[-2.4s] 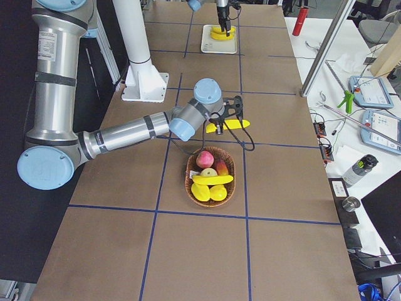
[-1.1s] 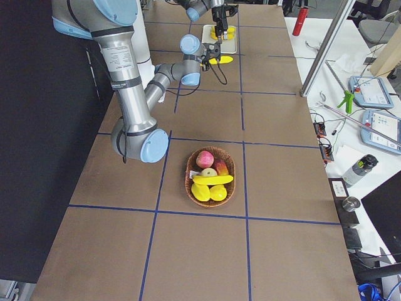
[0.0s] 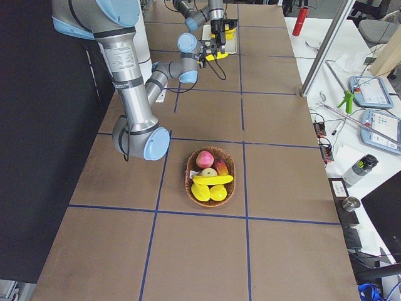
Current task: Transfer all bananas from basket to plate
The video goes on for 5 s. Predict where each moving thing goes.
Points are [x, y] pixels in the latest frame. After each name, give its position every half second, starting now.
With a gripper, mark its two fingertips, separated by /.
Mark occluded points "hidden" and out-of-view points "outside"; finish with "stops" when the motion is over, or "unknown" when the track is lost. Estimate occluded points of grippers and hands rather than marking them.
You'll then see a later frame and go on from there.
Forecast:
yellow banana: [217, 56] [217, 56] [218, 55] [224, 50] [226, 43] [223, 37] [222, 39] stops
robot's left gripper: [219, 57]/[224, 54] [219, 60]/[220, 59] [219, 59]/[221, 58] [230, 54]/[232, 54] [233, 44]/[235, 46] [228, 35]/[230, 38] [225, 34]/[227, 37] [225, 32]/[229, 38] [229, 32]/[233, 39] [228, 37]/[234, 42] [224, 43]/[230, 47]
robot's right gripper: [205, 55]/[206, 61] [205, 55]/[206, 61] [204, 50]/[206, 62] [203, 46]/[206, 62] [203, 48]/[205, 65] [203, 50]/[205, 66] [203, 50]/[205, 67] [204, 51]/[206, 67] [207, 61]/[208, 78] [214, 85]/[213, 102] [207, 115]/[205, 134]

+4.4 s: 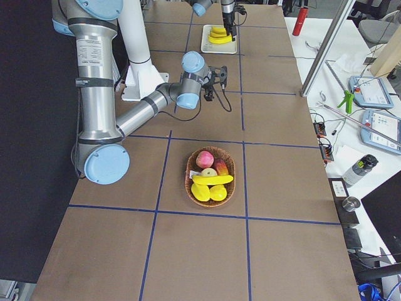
yellow banana: [212, 180] [212, 180] [212, 180] [212, 180] [212, 180] [212, 180] [212, 180] [212, 180] [217, 173] [227, 149] [229, 119]
robot's left gripper: [229, 35]/[234, 41] [225, 42]/[231, 46] [222, 47]/[227, 51] stops
robot's right gripper: [213, 79]/[213, 96] [208, 110]/[207, 128] [202, 138]/[200, 158] [199, 157]/[196, 177] [203, 166]/[199, 185] [204, 166]/[201, 184] [204, 169]/[200, 187] [205, 170]/[202, 184] [207, 170]/[205, 177] [216, 147]/[216, 155] [229, 100]/[230, 107]

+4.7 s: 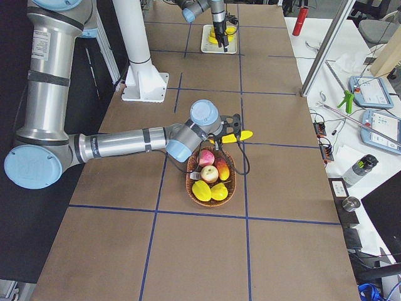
yellow banana: [231, 138] [227, 109] [223, 79] [220, 61] [216, 57] [216, 57] [216, 57] [217, 56] [219, 49] [222, 42] [223, 39]
robot's left gripper: [221, 47]/[226, 52] [220, 45]/[225, 48] [217, 44]/[222, 44] [219, 48]/[223, 47] [222, 55]/[226, 54] [217, 59]/[221, 58] [218, 59]/[220, 59] [219, 57]/[221, 57] [227, 50]/[229, 51] [229, 40]/[231, 42] [226, 40]/[227, 42]
robot's right gripper: [222, 132]/[223, 140] [228, 87]/[228, 94] [215, 71]/[216, 77] [206, 60]/[207, 66] [204, 58]/[204, 64] [203, 57]/[204, 63] [203, 55]/[204, 64] [201, 47]/[203, 63] [201, 48]/[203, 64] [206, 53]/[208, 69] [210, 57]/[211, 73]

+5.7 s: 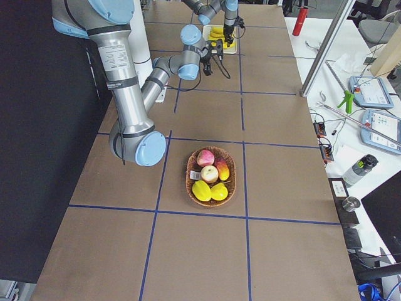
robot's left gripper: [227, 43]/[228, 46] [231, 31]/[234, 38] [235, 8]/[236, 16] outside/[232, 2] outside outside stops
robot's right gripper: [210, 57]/[211, 73] [216, 66]/[216, 81] [220, 97]/[223, 113] [226, 143]/[232, 161] [220, 170]/[226, 191] [220, 174]/[226, 195] [219, 181]/[224, 202] [218, 190]/[221, 211] [220, 187]/[221, 209] [218, 183]/[217, 206] [215, 184]/[215, 207]

